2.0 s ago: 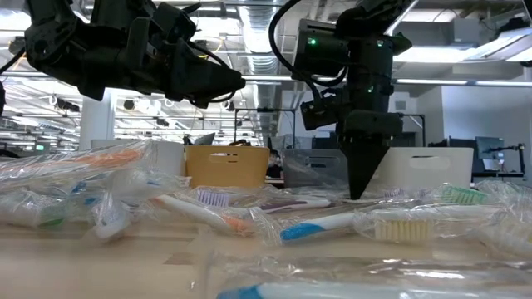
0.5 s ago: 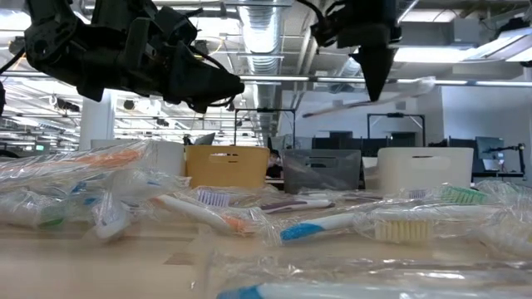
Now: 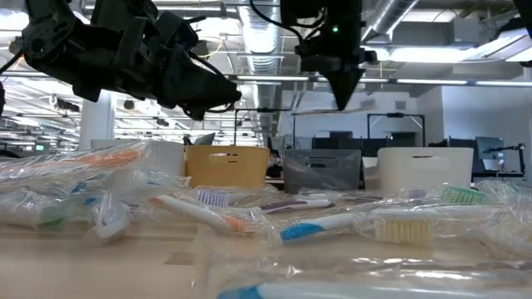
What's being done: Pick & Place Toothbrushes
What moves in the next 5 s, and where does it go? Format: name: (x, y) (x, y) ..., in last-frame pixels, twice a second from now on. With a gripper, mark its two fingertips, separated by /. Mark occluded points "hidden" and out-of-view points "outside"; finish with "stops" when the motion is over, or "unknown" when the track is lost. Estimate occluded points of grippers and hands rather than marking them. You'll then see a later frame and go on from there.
wrapped purple toothbrush: (334, 110) (320, 125) (322, 146) hidden hidden hidden hidden hidden hidden hidden hidden
robot's left gripper: (239, 96)/(235, 90) (236, 103)/(231, 96) (236, 102)/(231, 95) (236, 102)/(231, 95) (236, 102)/(231, 95) (236, 102)/(231, 95) (236, 102)/(231, 95) (235, 103)/(230, 97) (232, 72)/(224, 63) (239, 58)/(229, 47) (96, 27)/(58, 7)
robot's right gripper: (340, 109)/(340, 109) (324, 125)/(324, 125) (323, 147)/(323, 147) (327, 153)/(327, 153) (332, 180)/(332, 180) (331, 180)/(333, 179) (329, 170)/(338, 167) (311, 119)/(318, 117) (345, 29)/(351, 31) outside (413, 24)/(417, 25)

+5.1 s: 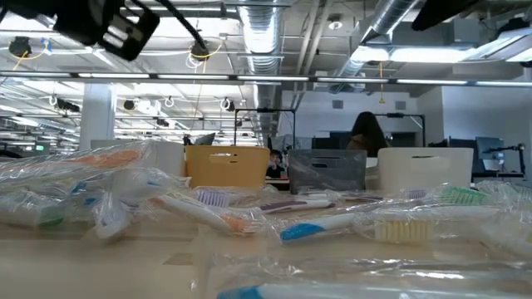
wrapped blue toothbrush: (93, 185) (93, 185) (91, 185) (89, 186) (87, 186) (99, 166) (111, 145) (140, 93) (162, 48) (163, 36) (165, 24)
wrapped blue toothbrush: (71, 193) (71, 193) (69, 193) (68, 193) (67, 193) (60, 185) (53, 177) (59, 158) (75, 139) (99, 127) (123, 115)
wrapped orange toothbrush: (62, 166) (62, 166) (60, 166) (58, 166) (55, 166) (68, 178) (81, 190) (85, 194) stops
robot's left gripper: (96, 40)/(59, 22) (84, 124)/(48, 116) (94, 169)/(62, 168) (91, 193)/(61, 193) (84, 201)/(57, 202) (77, 209)/(70, 210) (98, 180)/(94, 181) (137, 78)/(135, 77) (165, 69)/(163, 68) (194, 14)/(193, 12) (185, 12)/(184, 9)
robot's right gripper: (413, 27)/(418, 27) (405, 32)/(411, 31) (398, 27)/(403, 28) (398, 27)/(403, 28) (397, 27)/(402, 28) (397, 27)/(402, 28) (398, 34)/(403, 35) (402, 34)/(406, 35) (416, 14)/(418, 19) (413, 8)/(415, 14) (413, 7)/(415, 13)

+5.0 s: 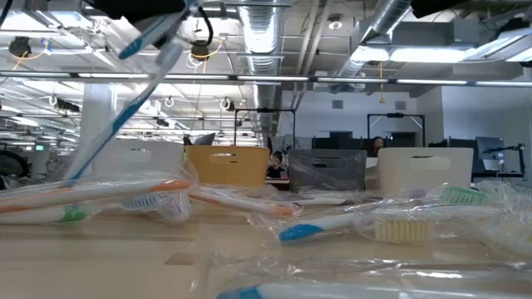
wrapped blue toothbrush: (165, 23) (163, 27) (145, 3) hidden hidden hidden hidden hidden hidden hidden hidden
wrapped blue toothbrush: (125, 115) (121, 117) (169, 67) (199, 51) (219, 46) (219, 38) (208, 40) (210, 50) (232, 76) (263, 138) (280, 198)
robot's left gripper: (185, 14)/(183, 12) (183, 17)/(182, 15) outside outside outside outside outside outside outside outside outside
robot's right gripper: (413, 7)/(415, 13) (413, 7)/(415, 13) (398, 4)/(402, 11) outside outside outside outside outside (219, 29)/(219, 29) (260, 98)/(261, 98) (267, 104)/(273, 111)

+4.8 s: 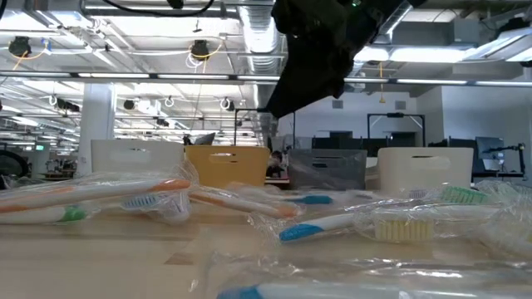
wrapped blue toothbrush: hidden hidden (218, 86) (225, 104) (232, 124) (229, 127) hidden hidden hidden hidden hidden
wrapped blue toothbrush: (278, 198) (283, 199) (287, 201) stops
robot's left gripper: outside (225, 9)/(225, 8) (220, 73)/(220, 71) (221, 121)/(223, 120) (232, 127)/(233, 126) (229, 126)/(230, 126) (231, 152)/(233, 151) (225, 168)/(227, 168) (225, 164)/(232, 162) (222, 102)/(225, 96) (142, 126)/(137, 120)
robot's right gripper: (271, 111)/(275, 116) (280, 61)/(284, 74) (298, 8)/(300, 26) (302, 18)/(303, 34) (306, 23)/(306, 38) (308, 27)/(308, 41) (305, 37)/(305, 48) (306, 39)/(306, 50) (309, 35)/(308, 47) (314, 30)/(313, 43) (317, 26)/(315, 40)

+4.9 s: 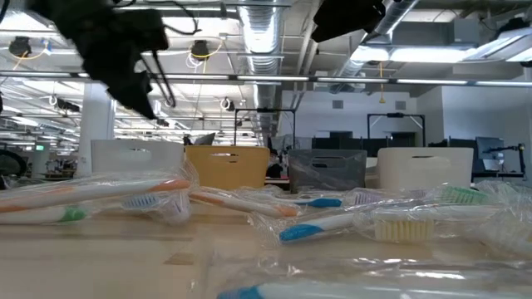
robot's left gripper: (154, 119)/(150, 113) (133, 121)/(125, 117) (134, 115)/(125, 115) (107, 115)/(95, 113) (35, 146)/(9, 144) (9, 143)/outside outside outside outside (17, 166)/outside (13, 182)/outside
robot's right gripper: (317, 25)/(315, 40) (316, 30)/(314, 43) (318, 32)/(316, 45) (320, 34)/(319, 47) (320, 36)/(319, 49) (318, 46)/(317, 57) (329, 42)/(326, 53) (325, 46)/(323, 56) (321, 47)/(319, 58) stops

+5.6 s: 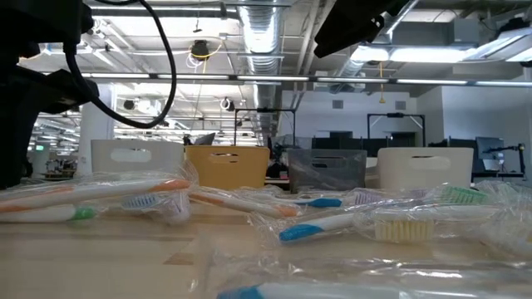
wrapped green toothbrush: (37, 214) (33, 215) (28, 216) (35, 164) (59, 75) (103, 66) (140, 53) (167, 47) (164, 89) (154, 121) hidden
robot's left gripper: (18, 185)/outside (13, 208)/outside outside (21, 176)/(17, 176) (55, 77)/(52, 76) (132, 69)/(130, 69) (172, 14)/(171, 13) (183, 48)/(183, 47) (180, 90)/(180, 90) (169, 123)/(169, 123) (162, 141)/(163, 140)
robot's right gripper: (319, 44)/(318, 55) (318, 44)/(317, 54) (318, 43)/(317, 54) (330, 54)/(327, 65) (341, 38)/(336, 52) (351, 23)/(343, 42) outside/(346, 22) outside/(343, 12) outside/(351, 8) outside/(353, 11) outside/(348, 12)

